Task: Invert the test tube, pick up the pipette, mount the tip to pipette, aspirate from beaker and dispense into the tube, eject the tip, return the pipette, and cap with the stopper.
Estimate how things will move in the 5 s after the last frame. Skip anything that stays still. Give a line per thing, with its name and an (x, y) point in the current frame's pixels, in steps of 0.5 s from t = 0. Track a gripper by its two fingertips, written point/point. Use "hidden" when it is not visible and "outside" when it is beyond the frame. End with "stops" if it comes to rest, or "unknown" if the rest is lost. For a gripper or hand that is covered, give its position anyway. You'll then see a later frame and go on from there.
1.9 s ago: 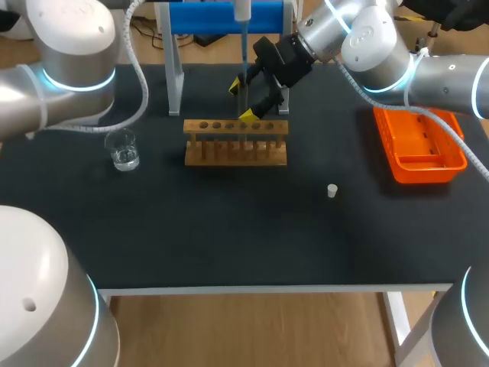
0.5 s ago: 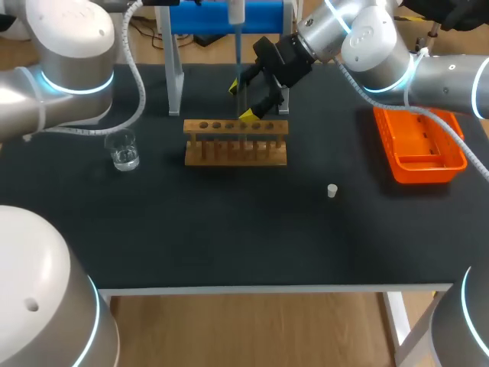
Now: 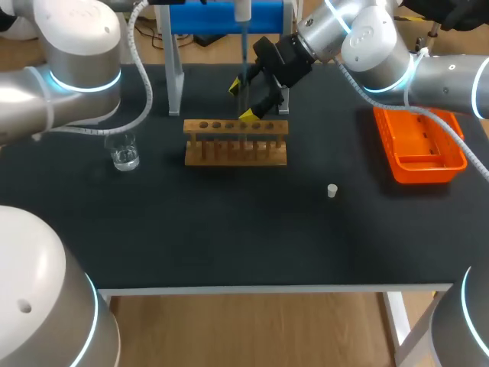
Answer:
white pipette with blue tip: (243, 7) (247, 9) (245, 13) (243, 16) (241, 19) (241, 22) (242, 25) (244, 27) (244, 30) (244, 32) (243, 34)
robot's left gripper: outside outside outside outside outside outside outside/(248, 2) outside/(249, 4) (247, 1)/(252, 6) (245, 4)/(250, 9) (245, 5)/(250, 11)

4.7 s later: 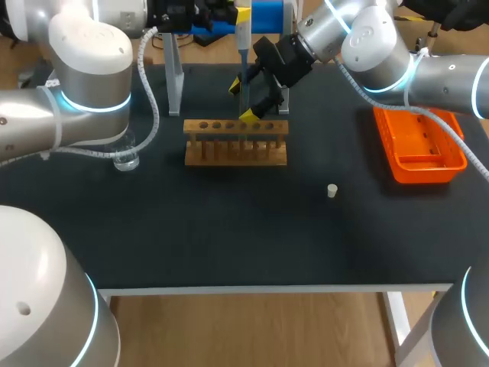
robot's right gripper: (239, 121)/(229, 96) (239, 121)/(229, 96) (239, 121)/(229, 96) (239, 120)/(229, 96) (245, 116)/(236, 92) (260, 102)/(252, 76) (281, 65)/(279, 37) (293, 42)/(293, 10) (294, 37)/(294, 16) (291, 22)/(291, 21) outside

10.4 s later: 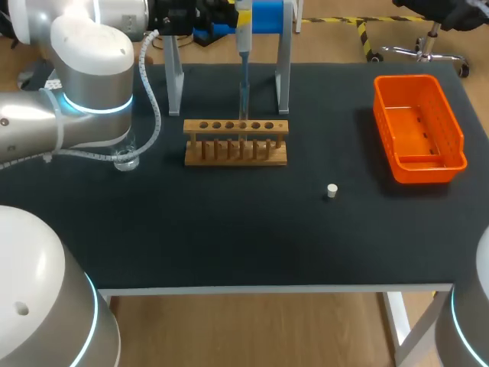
robot's right gripper: outside outside (311, 43)/(303, 17) (293, 82)/(288, 56) (271, 97)/(271, 71) (266, 100)/(266, 74) (266, 102)/(266, 76) (265, 109)/(264, 82) (254, 116)/(252, 89) (247, 120)/(247, 93) (248, 123)/(248, 97)

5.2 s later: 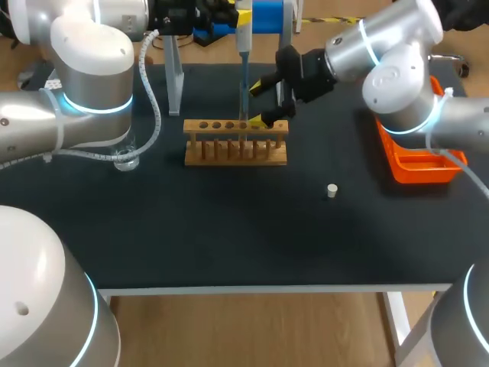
white pipette with blue tip: (244, 36) (246, 33) (246, 29) (247, 24) (248, 18) (251, 13) (251, 6) (246, 9) (242, 30) (244, 59) (250, 82)
robot's left gripper: (245, 8)/(250, 13) (247, 4)/(252, 9) outside/(253, 4) outside outside outside outside outside outside (249, 26)/(254, 35) (261, 68)/(266, 76)

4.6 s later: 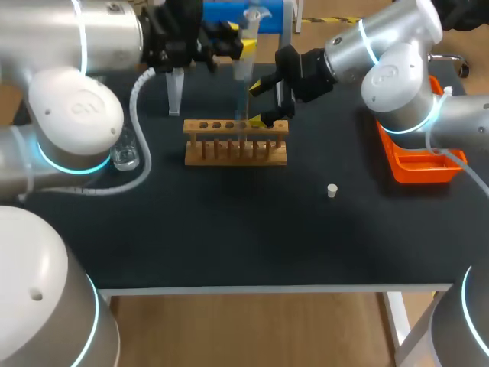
white pipette with blue tip: (244, 65) (251, 86) (258, 107) (256, 111) (254, 116) (252, 119) stops
robot's left gripper: (249, 32)/(255, 40) (261, 71)/(266, 78) (260, 81)/(265, 89) (262, 88)/(265, 96) (254, 98)/(258, 107) (259, 94)/(262, 103) (255, 94)/(258, 102) stops
robot's right gripper: (248, 123)/(248, 96) (248, 123)/(248, 96) (248, 123)/(248, 96) (248, 123)/(248, 96) (248, 123)/(248, 96) (248, 123)/(248, 96) (248, 123)/(248, 96) (252, 123)/(252, 95) (275, 124)/(274, 95) (299, 124)/(293, 91) (299, 125)/(290, 92)

